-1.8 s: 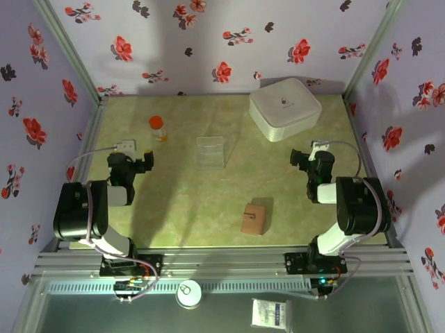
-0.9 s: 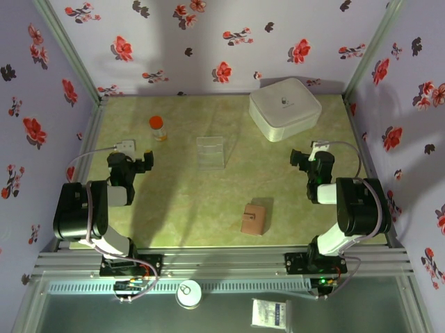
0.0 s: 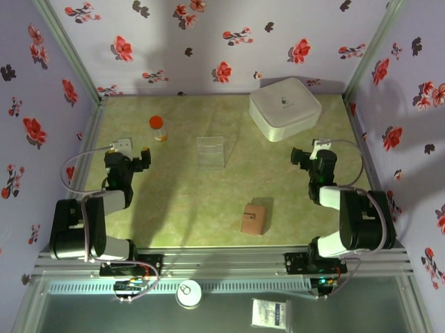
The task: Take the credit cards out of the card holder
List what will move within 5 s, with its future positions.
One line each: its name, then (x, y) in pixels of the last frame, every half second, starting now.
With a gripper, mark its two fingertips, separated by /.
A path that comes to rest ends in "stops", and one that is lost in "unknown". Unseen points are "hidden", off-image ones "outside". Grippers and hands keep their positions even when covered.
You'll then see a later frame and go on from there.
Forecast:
brown leather card holder: (253, 219) (253, 219) (253, 219) (253, 219) (253, 219) (253, 219) (253, 219) (249, 213) (239, 200) (234, 194) (231, 196)
robot's left gripper: (119, 150)/(144, 149) (124, 144)/(150, 141) (143, 143)/(166, 138) (175, 157)/(196, 153) (170, 156)/(193, 155) (155, 161)/(178, 160) (148, 161)/(172, 160) (147, 161)/(171, 159) (145, 162)/(168, 159) stops
robot's right gripper: (298, 148)/(322, 152) (290, 139)/(313, 141) (269, 142)/(288, 146) (248, 159)/(265, 163) (246, 201)/(270, 202) (244, 214)/(269, 218) (241, 216)/(264, 219) (239, 213)/(258, 215) (228, 194)/(246, 194) (221, 190)/(243, 188) (216, 186)/(238, 183)

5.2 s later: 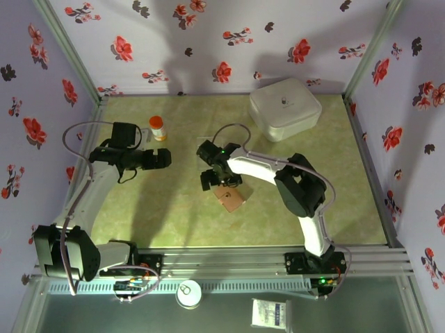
brown leather card holder: (229, 198) (227, 206) (235, 213) (237, 215) (237, 215) (235, 212) (231, 208) (228, 204) (225, 199) (222, 196) (222, 196)
robot's left gripper: (144, 161)/(167, 159) (143, 161)/(167, 159) (143, 161)/(167, 159) (143, 162)/(166, 159) (143, 162)/(166, 159) (142, 162)/(166, 159) (142, 162)/(166, 159) (147, 164)/(169, 160) (162, 183)/(179, 173) (171, 186)/(187, 176) (188, 186)/(198, 180)
robot's right gripper: (209, 187)/(231, 183) (194, 206)/(215, 198) (195, 226)/(216, 215) (208, 218)/(232, 208) (224, 215)/(249, 211) (227, 217)/(249, 215) (228, 216)/(246, 214) (217, 196)/(235, 195) (213, 194)/(229, 193) (212, 199)/(232, 198) (219, 195)/(236, 194)

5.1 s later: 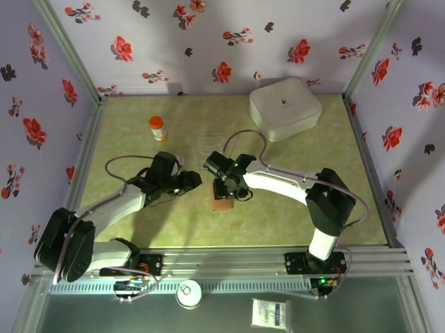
robot's left gripper: (195, 185)/(201, 181) (203, 187)/(203, 187) (203, 189)/(203, 189) (211, 194)/(211, 194) (216, 195)/(216, 195) (215, 195)/(215, 195) (215, 195)/(215, 195) (215, 195)/(215, 195) (214, 193)/(214, 193) (199, 184)/(201, 183) (191, 183)/(193, 182)
robot's right gripper: (221, 195)/(235, 193) (220, 195)/(229, 194) (220, 195)/(227, 194) (222, 196)/(225, 195) (224, 195)/(225, 195) (234, 193)/(239, 193) (231, 193)/(236, 193) (232, 195)/(235, 195) (234, 194)/(235, 194) (238, 191)/(239, 191) (228, 186)/(229, 186)

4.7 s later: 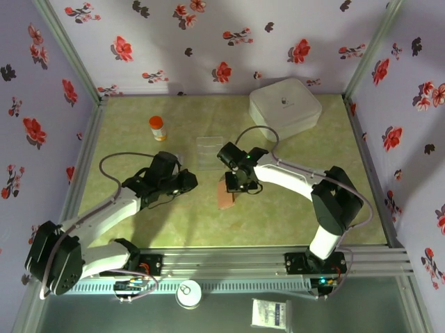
brown leather card holder: (226, 194) (222, 195) (219, 196) (224, 196) (221, 197) (216, 199) stops
blue credit card: hidden hidden (216, 198) (218, 197) (215, 197) (209, 198) stops
robot's left gripper: (195, 182)/(196, 182) (191, 185)/(193, 184) (199, 191)/(199, 191) (208, 198)/(208, 198) (206, 199)/(206, 199) (195, 200)/(195, 200) (193, 205)/(193, 205) stops
robot's right gripper: (236, 189)/(237, 189) (222, 185)/(224, 185) (228, 187)/(229, 187) (246, 191)/(248, 191) (245, 193)/(246, 193) (236, 197)/(237, 197) (235, 197)/(237, 196) (239, 199)/(241, 199) (243, 197)/(251, 196) (246, 199)/(255, 198) (246, 196)/(255, 195)

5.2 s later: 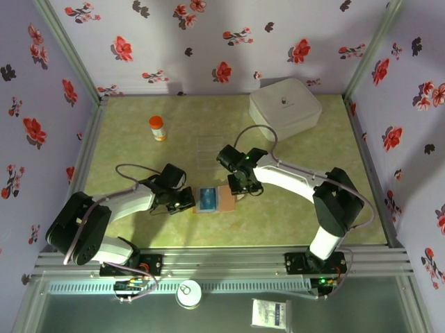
robot's left gripper: (194, 205)/(194, 205) (193, 206)/(193, 206) (193, 206)/(193, 206) (193, 206)/(193, 206) (194, 199)/(194, 199) (204, 196)/(204, 196) (203, 199)/(203, 199) stops
robot's right gripper: (238, 190)/(248, 189) (222, 194)/(235, 191) (228, 199)/(245, 197) (228, 201)/(244, 199) (228, 198)/(244, 196) (218, 190)/(231, 190) (214, 194)/(221, 194) (209, 194)/(214, 195) (209, 196)/(213, 196) (211, 197)/(215, 198) (215, 196)/(220, 196)

